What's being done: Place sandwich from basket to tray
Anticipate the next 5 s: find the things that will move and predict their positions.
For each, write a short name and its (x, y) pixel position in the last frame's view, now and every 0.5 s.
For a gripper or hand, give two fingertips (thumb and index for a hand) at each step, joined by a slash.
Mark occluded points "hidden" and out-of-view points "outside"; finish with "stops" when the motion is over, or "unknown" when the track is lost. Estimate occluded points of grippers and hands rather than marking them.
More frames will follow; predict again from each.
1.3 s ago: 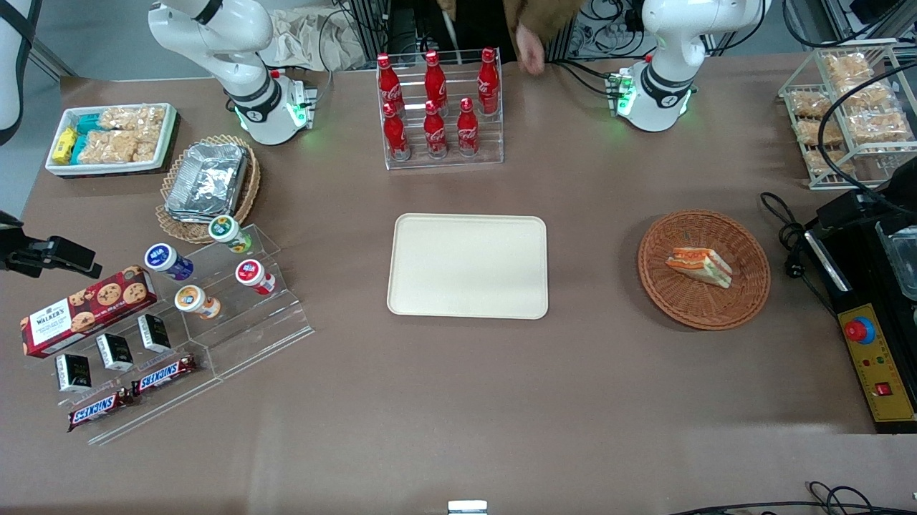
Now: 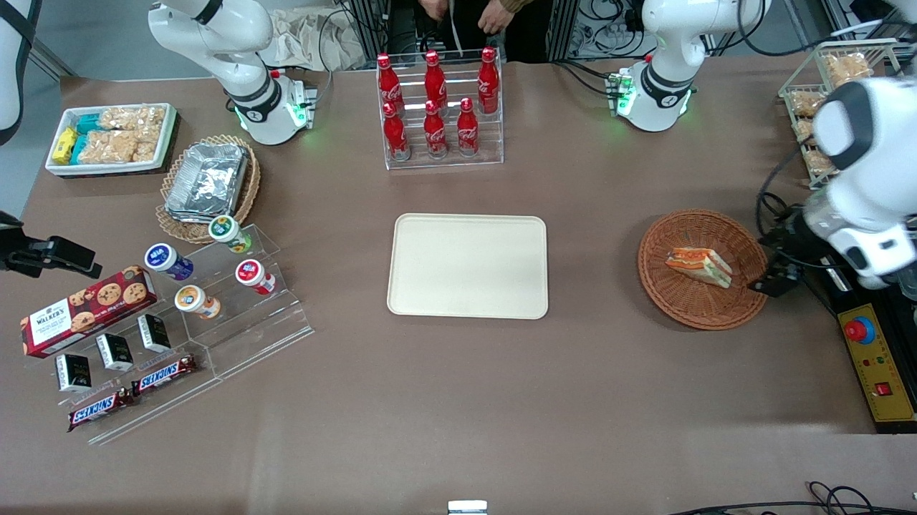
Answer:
wrapped triangular sandwich: (699, 266) (699, 266) (699, 266) (700, 266) (705, 267) (718, 254) (647, 243) (581, 241) (533, 268) (527, 280) (527, 280)
human hand on the right: (484, 16)/(481, 29) (488, 8)/(486, 17) (490, 11)/(485, 21) (491, 14)/(485, 27) (524, 16)/(524, 27) (520, 13)/(519, 24) (501, 8)/(499, 17) (487, 4)/(484, 11) outside outside outside
human hand on the left: (446, 7)/(441, 20) (495, 6)/(496, 17) (508, 12)/(508, 24) (506, 20)/(506, 32) (521, 13)/(529, 26) (517, 11)/(524, 23) outside outside outside outside outside
gripper: (757, 288)/(766, 247) (723, 280)/(725, 243) (708, 274)/(710, 240) (696, 278)/(699, 251) (701, 270)/(705, 259) (717, 246)/(723, 239) (694, 213)/(704, 207) (557, 217)/(568, 216) (524, 240)/(533, 241) (518, 259)/(527, 259) (506, 263)/(534, 266)

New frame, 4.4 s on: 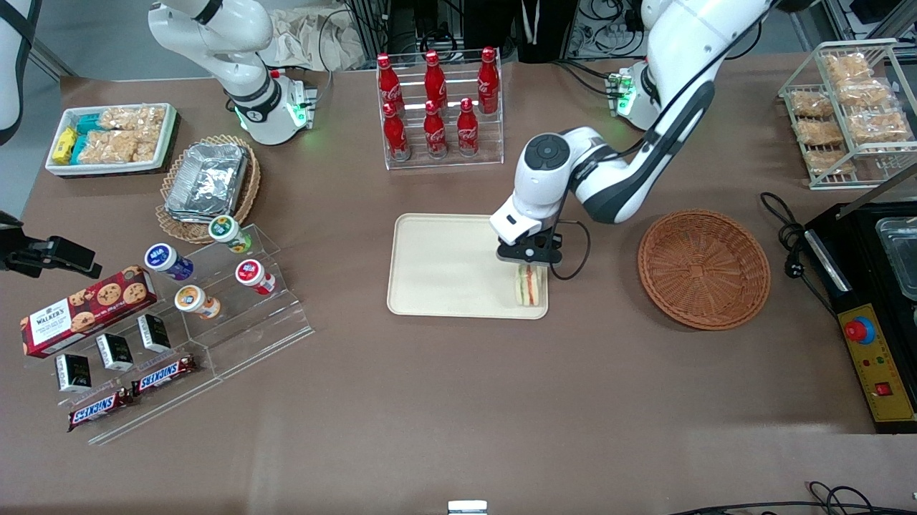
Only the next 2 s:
gripper: (520, 255)/(528, 256) (509, 263)/(532, 265) (506, 272)/(547, 269) (581, 261)/(627, 241) (742, 184)/(800, 177)

